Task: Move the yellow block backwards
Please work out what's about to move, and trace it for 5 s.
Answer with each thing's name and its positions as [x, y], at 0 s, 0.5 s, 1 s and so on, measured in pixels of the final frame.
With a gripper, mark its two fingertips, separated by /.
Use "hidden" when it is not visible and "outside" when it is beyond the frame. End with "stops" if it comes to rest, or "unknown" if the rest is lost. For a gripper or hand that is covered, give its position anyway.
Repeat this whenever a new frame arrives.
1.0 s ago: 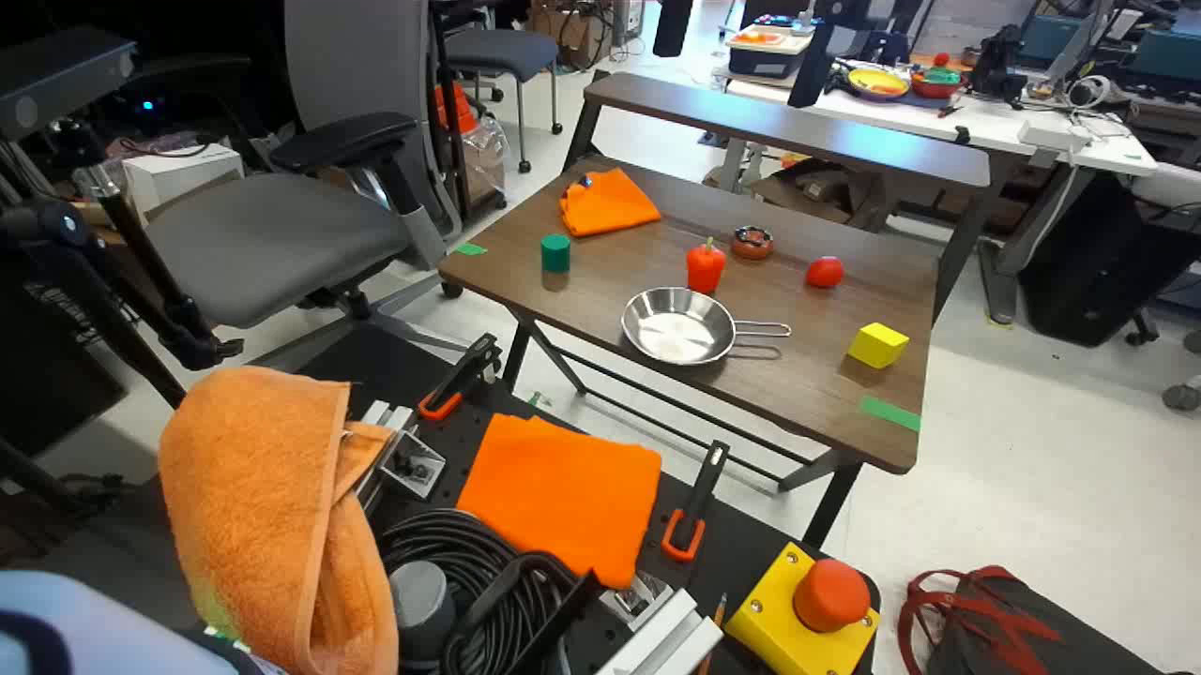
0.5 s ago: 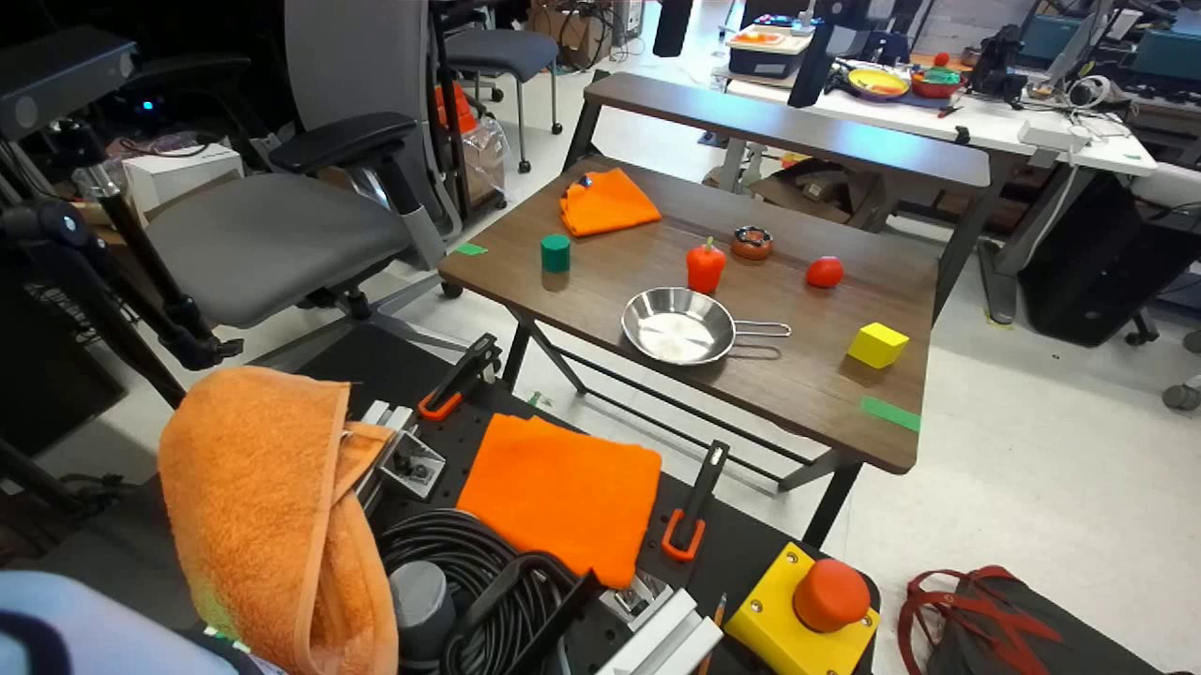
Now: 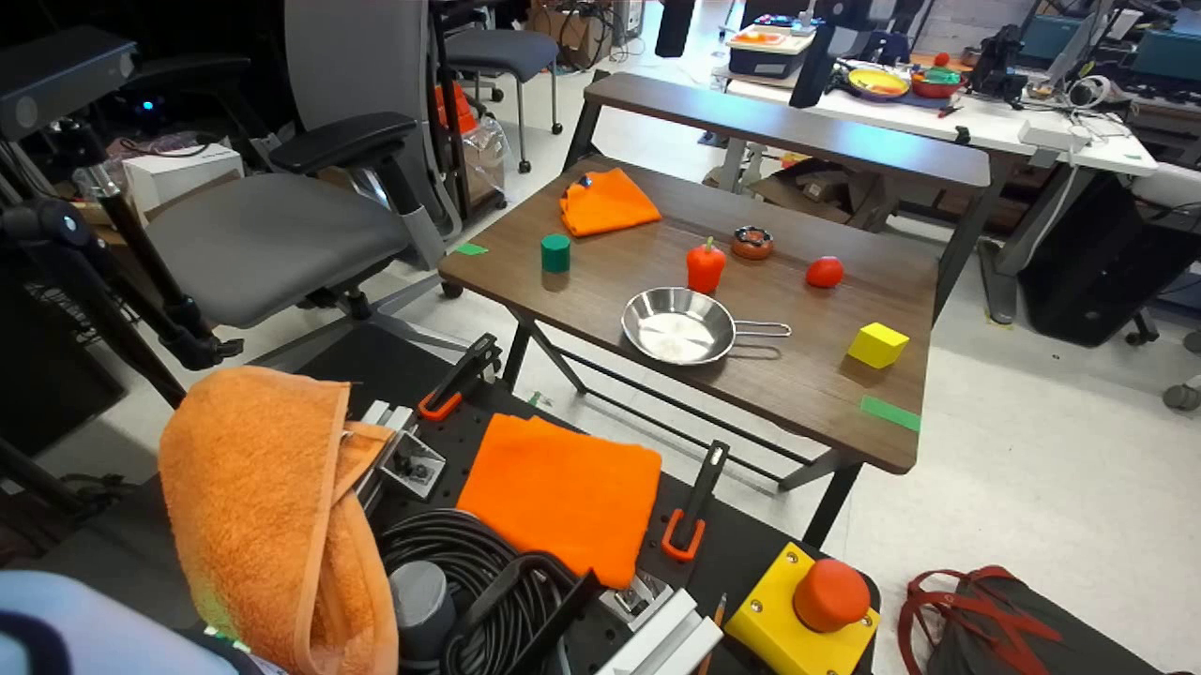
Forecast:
yellow block: [878, 345] [878, 345] [878, 345] [878, 345] [878, 345] [877, 345] [873, 341] [876, 334] [908, 239] stops
gripper: [805, 104]/[680, 60] [995, 121]/[863, 87] [1044, 229]/[938, 189] [960, 278]/[891, 234] [925, 300]/[877, 258] [895, 347]/[851, 309] [886, 349]/[850, 320] [893, 346]/[880, 335] [921, 254]/[909, 243] [958, 225]/[953, 214] [930, 256]/[932, 246]

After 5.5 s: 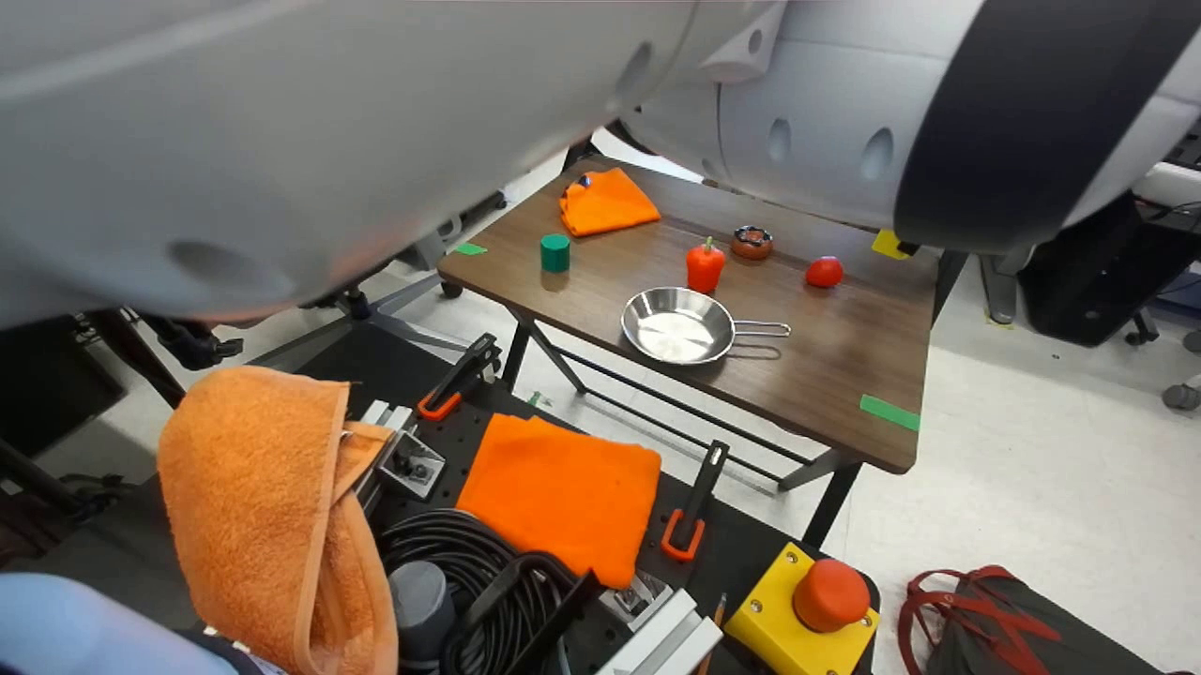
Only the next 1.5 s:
yellow block: [895, 240] [887, 266] [890, 286] [891, 289]
gripper: [904, 254]/[910, 245] [891, 279]/[899, 272] [895, 305]/[906, 297] [879, 253]/[905, 233]

